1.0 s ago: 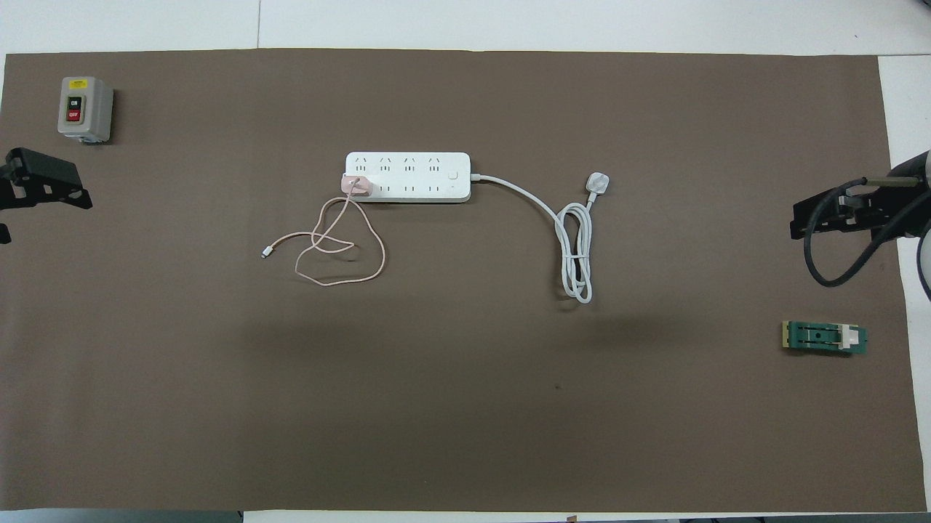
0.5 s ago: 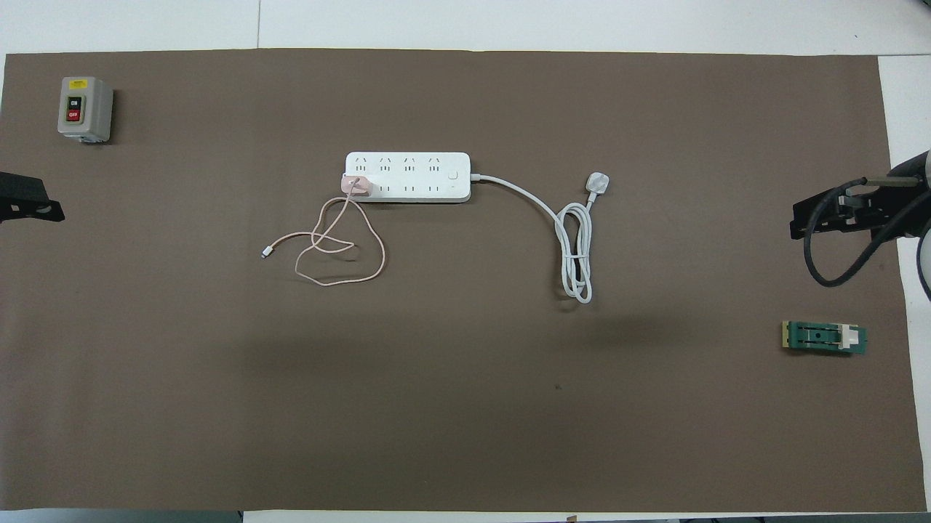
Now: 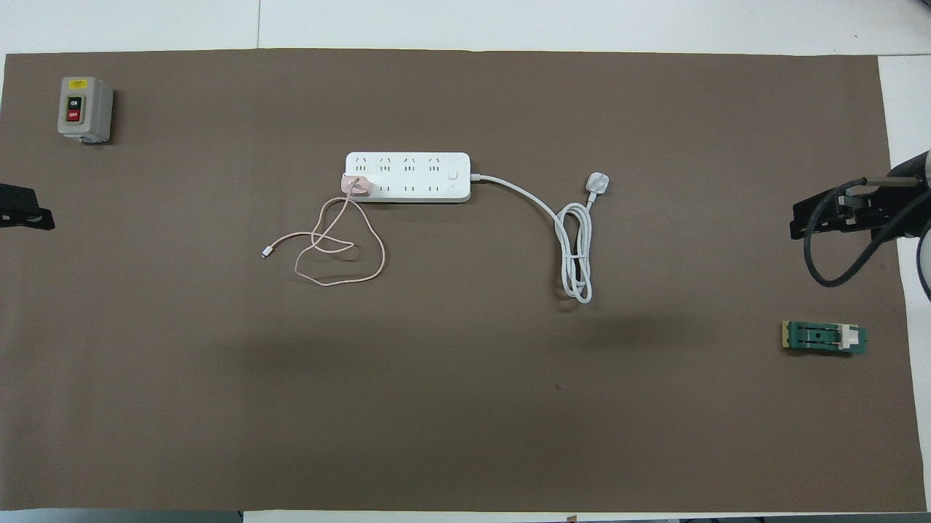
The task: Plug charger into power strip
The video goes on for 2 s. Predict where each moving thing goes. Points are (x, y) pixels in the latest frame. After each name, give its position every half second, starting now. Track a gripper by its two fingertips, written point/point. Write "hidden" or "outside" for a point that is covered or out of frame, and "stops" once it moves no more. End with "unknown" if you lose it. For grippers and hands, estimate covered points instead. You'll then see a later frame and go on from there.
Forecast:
robot's left gripper: (38, 224)/outside (37, 233)/outside (47, 237)/outside (57, 244)/outside (83, 250)/(4, 251)

